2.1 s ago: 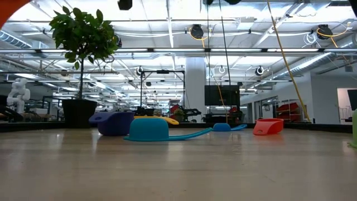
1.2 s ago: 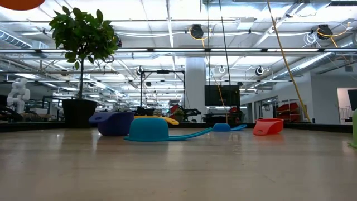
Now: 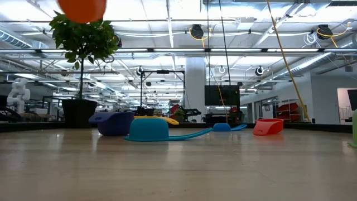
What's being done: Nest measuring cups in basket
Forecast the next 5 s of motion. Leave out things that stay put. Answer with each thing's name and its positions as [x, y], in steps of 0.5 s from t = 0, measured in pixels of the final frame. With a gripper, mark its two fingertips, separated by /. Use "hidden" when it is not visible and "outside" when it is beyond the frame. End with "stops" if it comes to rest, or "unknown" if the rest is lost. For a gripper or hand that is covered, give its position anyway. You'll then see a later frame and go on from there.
orange measuring cup: [83, 6] [110, 2] [110, 2] [110, 2] [107, 4] [90, 8] hidden hidden hidden hidden hidden

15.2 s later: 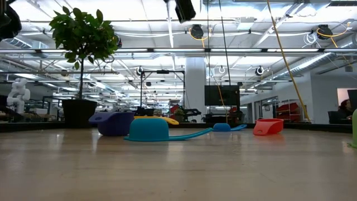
robot's left gripper: outside outside [15, 43]/[16, 32] [27, 49]/[28, 40] [37, 53]/[40, 44] [54, 54]/[58, 46] [54, 55]/[58, 47] [54, 55]/[58, 47] [50, 55]/[53, 47] [42, 55]/[44, 46] [42, 55]/[44, 47]
robot's right gripper: outside [130, 26]/[138, 38] [143, 47]/[153, 58] [183, 56]/[198, 71] [287, 42]/[291, 49] outside outside outside outside outside outside

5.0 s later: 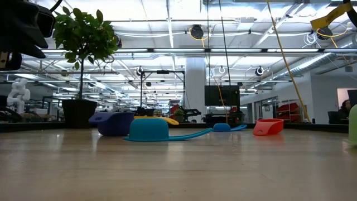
green measuring cup: [354, 126] [323, 89] [292, 51] [261, 18] [230, 4] [190, 1] hidden hidden hidden hidden hidden
robot's left gripper: [42, 55]/[44, 47] [42, 55]/[43, 47] [47, 55]/[46, 47] [61, 17]/[54, 1] outside outside outside outside outside outside outside

